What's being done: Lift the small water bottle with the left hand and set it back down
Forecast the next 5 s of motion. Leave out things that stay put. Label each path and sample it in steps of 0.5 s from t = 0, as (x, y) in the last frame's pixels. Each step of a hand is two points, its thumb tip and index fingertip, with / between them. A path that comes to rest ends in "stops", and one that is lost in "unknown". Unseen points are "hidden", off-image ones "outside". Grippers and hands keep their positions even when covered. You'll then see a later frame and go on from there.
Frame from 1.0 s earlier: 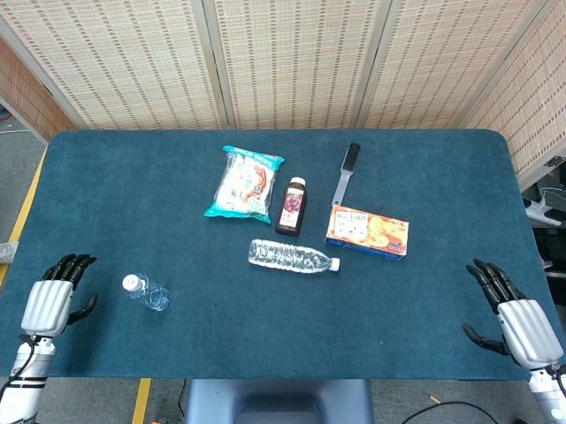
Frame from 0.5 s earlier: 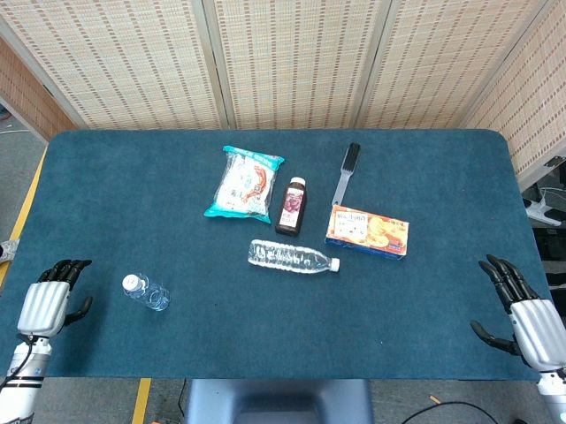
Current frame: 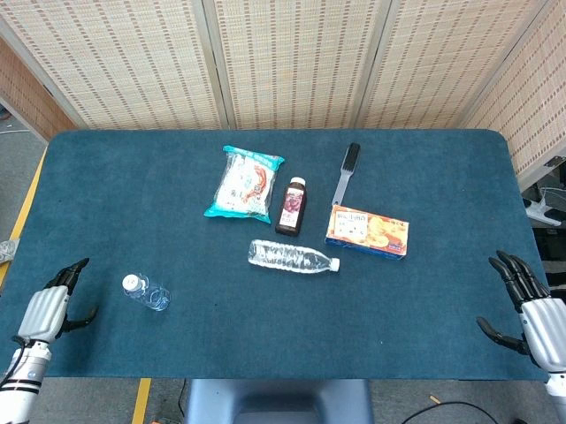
small clear water bottle: (147, 292) (147, 292) (147, 292) (147, 292) (150, 293) (144, 283) (123, 265) (125, 255) (120, 256) (115, 258) (126, 256)
left robot hand: (97, 308)/(88, 259) (116, 304)/(99, 260) (137, 305)/(120, 260) (150, 300)/(130, 258) (161, 298)/(149, 265) (154, 281)/(150, 265) (139, 264)/(133, 248) (128, 250)/(132, 237) (129, 252)/(123, 237) (128, 260)/(121, 240) (129, 250)/(130, 238)

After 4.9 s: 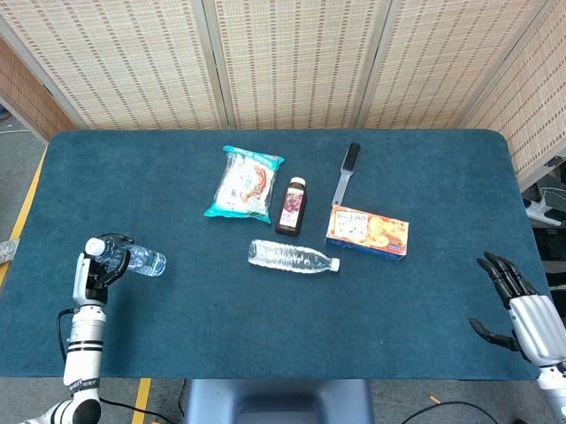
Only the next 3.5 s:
small clear water bottle: (126, 257) (123, 251) (119, 237) (117, 238) (139, 262) (142, 266) (140, 266) (136, 264)
left robot hand: (127, 250)/(129, 238) (133, 245)/(130, 234) (130, 233)/(127, 220) (129, 234)/(125, 222) (149, 258)/(143, 243) (152, 265)/(135, 231) (146, 269)/(131, 228) (137, 269)/(123, 226)

